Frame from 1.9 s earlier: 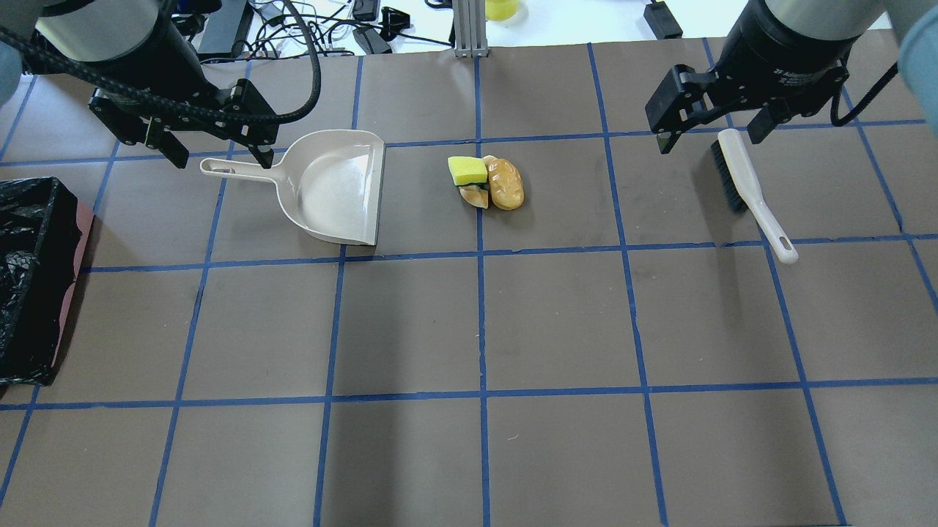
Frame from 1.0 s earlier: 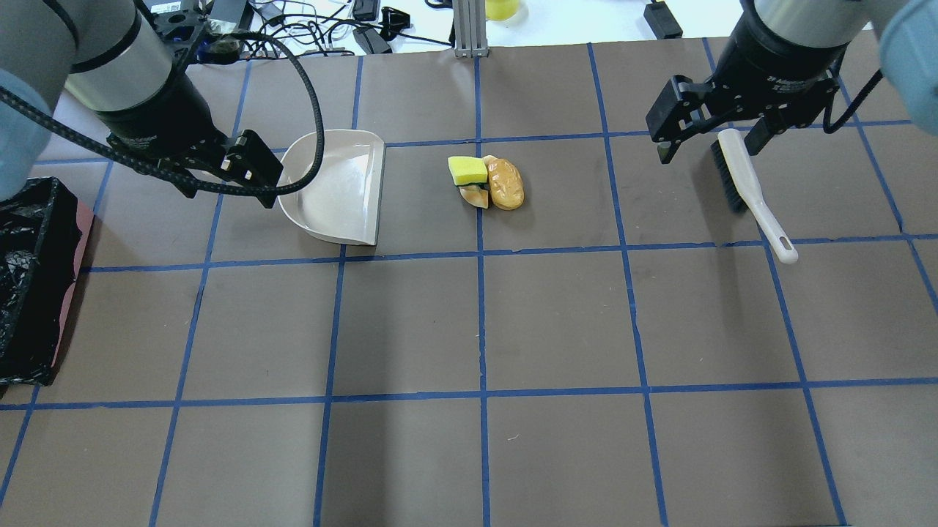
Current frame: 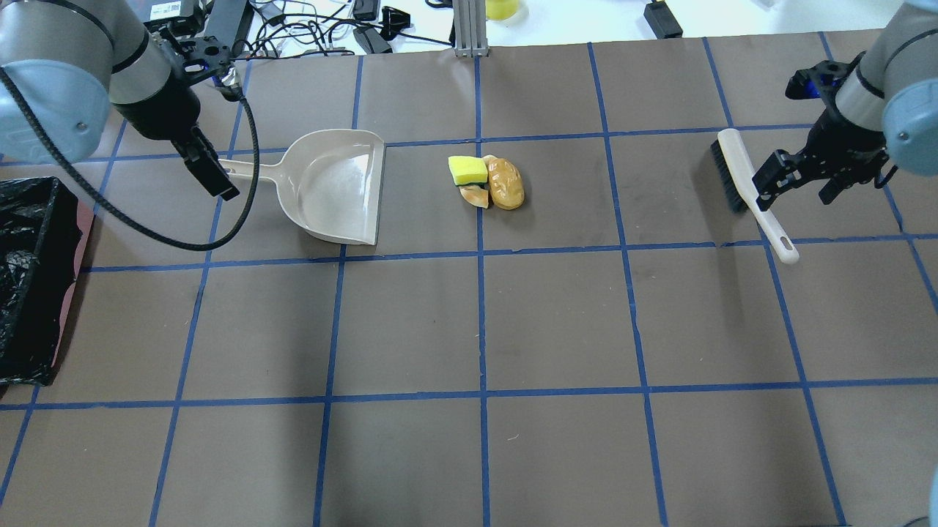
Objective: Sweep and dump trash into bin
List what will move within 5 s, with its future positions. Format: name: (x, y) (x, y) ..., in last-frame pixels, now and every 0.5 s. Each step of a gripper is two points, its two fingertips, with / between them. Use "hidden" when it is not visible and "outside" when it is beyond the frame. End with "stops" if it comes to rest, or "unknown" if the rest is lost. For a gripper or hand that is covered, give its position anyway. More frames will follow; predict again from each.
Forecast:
white hand brush with black bristles: (749, 187) (749, 187) (749, 187) (749, 184) (738, 172) (661, 169) (584, 176) (535, 183) (514, 198) (492, 203) (470, 198)
small pale croissant: (479, 189) (479, 189) (479, 189) (479, 189) (479, 189) (479, 189) (479, 189) (479, 189) (474, 189) (460, 189) hidden
robot's left gripper: (209, 154)/(234, 196) (215, 131)/(210, 179) (219, 134)/(202, 176) (228, 149)/(215, 188) (233, 152)/(221, 190) (238, 157)/(227, 192) (240, 169)/(234, 188) (240, 170)/(235, 184) stops
robot's right gripper: (762, 206)/(821, 200) (748, 230)/(800, 224) (748, 245)/(794, 237) (764, 241)/(779, 239) (752, 227)/(768, 226) (666, 223)/(682, 221) (581, 221)/(597, 220) (537, 235)/(552, 235) (515, 254)/(530, 255) (491, 261)/(506, 262) (471, 256)/(486, 256)

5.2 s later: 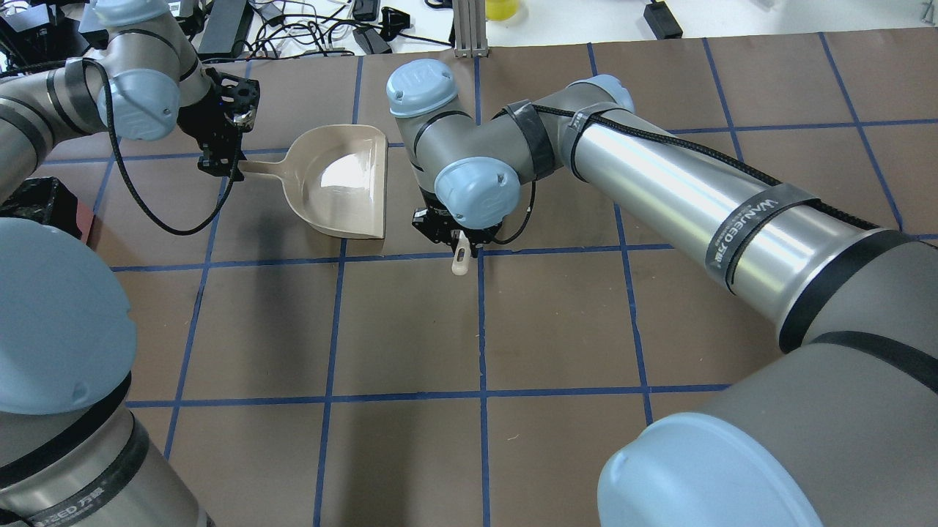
beige dustpan: (324, 179) (324, 179) (324, 179) (324, 179) (324, 179) (323, 178) (321, 178) (320, 177) (285, 165) (216, 154) (136, 162)
white hand brush with black bristles: (459, 196) (445, 191) (425, 192) (404, 193) (383, 194) (382, 193) (384, 190) (386, 188) (510, 168) (639, 170) (711, 177)
yellow and green sponge: hidden hidden hidden hidden hidden hidden hidden (337, 138) (297, 125) (226, 113) (146, 119)
golden-brown oval bread roll: hidden hidden hidden hidden (324, 187) (322, 188) (320, 188) (318, 189) (276, 183) (200, 177) (116, 186)
small pale croissant: hidden hidden hidden hidden (340, 162) (340, 162) (339, 161) (339, 160) (303, 150) (234, 141) (153, 149)
robot's left gripper: (244, 168)/(241, 182) (243, 168)/(241, 182) (243, 167)/(240, 181) (242, 168)/(240, 181) (243, 169)/(240, 183) (243, 171)/(240, 185) (239, 175)/(236, 189) (240, 174)/(237, 188) (206, 175)/(204, 188) (132, 180)/(130, 193) (38, 193)/(34, 207)
robot's right gripper: (461, 253)/(476, 254) (446, 247)/(461, 247) (431, 242)/(446, 242) (412, 248)/(427, 248) (384, 252)/(399, 252) (347, 245)/(362, 246) (323, 247)/(339, 249) (365, 259)/(382, 260) (498, 220)/(516, 221) (645, 226)/(662, 226) (747, 240)/(764, 239)

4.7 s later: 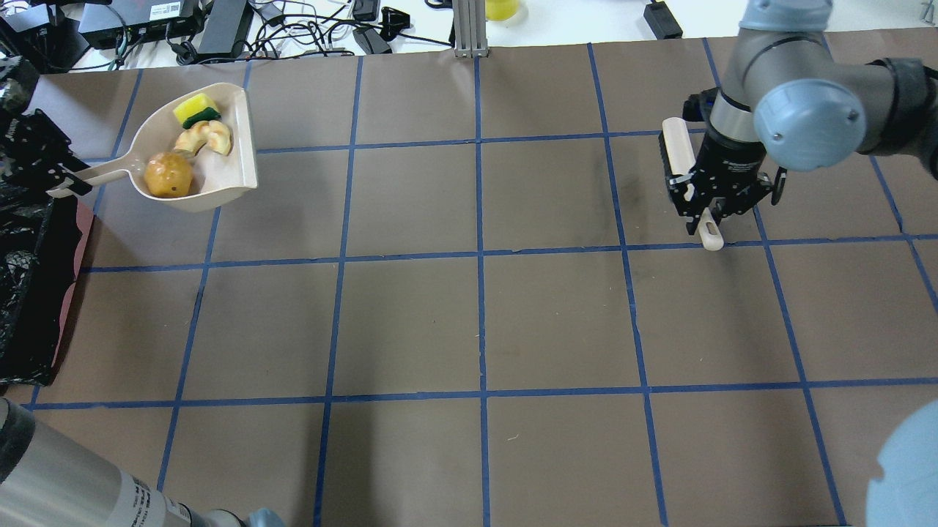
beige dustpan: (185, 151) (104, 169) (29, 186) hidden hidden hidden hidden hidden hidden (3, 240) (4, 244)
white hand brush with black bristles: (686, 176) (727, 179) (765, 182) (760, 186) (755, 190) (753, 193) stops
yellow and green sponge: (195, 110) (114, 126) (38, 141) hidden hidden hidden hidden hidden hidden hidden hidden
golden-brown oval bread roll: (167, 174) (83, 193) (4, 211) hidden hidden hidden hidden hidden hidden hidden hidden
small pale croissant: (204, 138) (120, 156) (41, 173) hidden hidden hidden hidden hidden hidden hidden hidden
robot's left gripper: (93, 180)/(91, 194) (7, 196)/(4, 211) outside outside outside outside outside outside outside outside outside
robot's right gripper: (689, 231)/(706, 231) (771, 243)/(787, 242) (775, 237)/(791, 236) (770, 241)/(786, 240) (769, 244)/(785, 243) (762, 244)/(793, 242) (764, 236)/(802, 233) (810, 169)/(877, 164) (784, 135)/(863, 131) (668, 141)/(750, 135) (658, 153)/(740, 145)

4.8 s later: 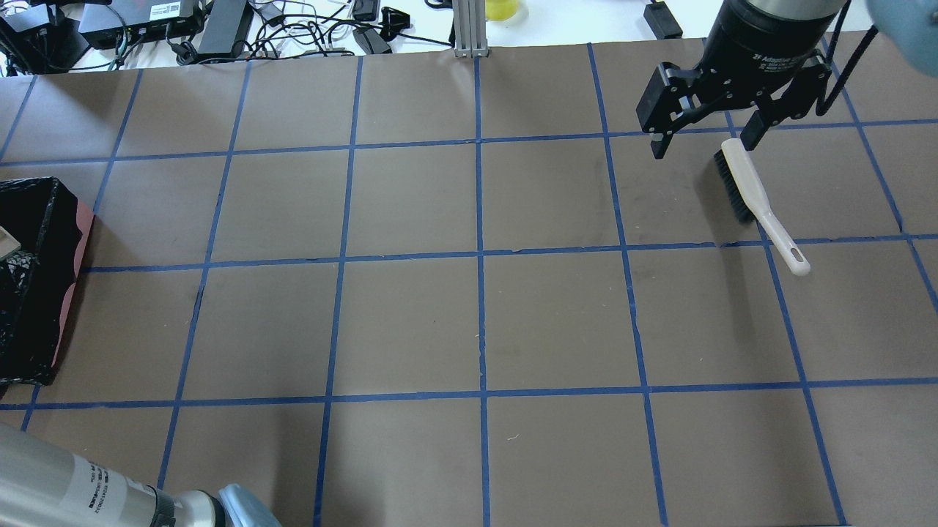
beige dustpan: (4, 242) (4, 248) (3, 247) (2, 242) (3, 245) (7, 230) (51, 186) (115, 158) (213, 156) (299, 157) (318, 165)
robot's left gripper: outside outside outside outside outside outside outside (35, 89)/(24, 107) (162, 111)/(157, 127) (210, 142)/(206, 157) (236, 148)/(232, 162)
robot's right gripper: (659, 151)/(741, 145) (657, 150)/(737, 142) (654, 167)/(732, 159) (652, 165)/(730, 158) (650, 163)/(726, 157) (650, 147)/(727, 141) stops

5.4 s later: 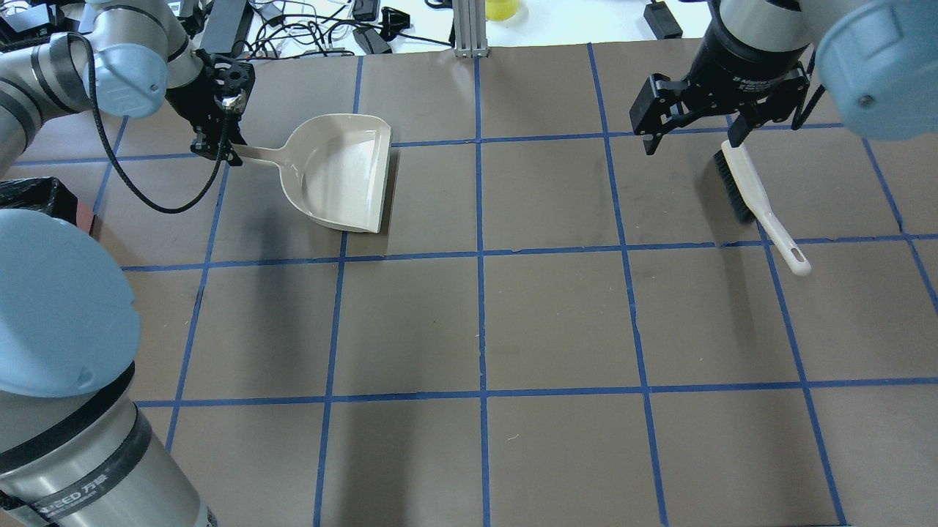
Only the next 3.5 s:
robot's left gripper: (244, 153)/(240, 167) (251, 165)/(246, 178) (250, 150)/(242, 178) (272, 125)/(268, 160) (288, 112)/(296, 148) (256, 110)/(286, 146) (227, 140)/(280, 165) (211, 147)/(280, 159)

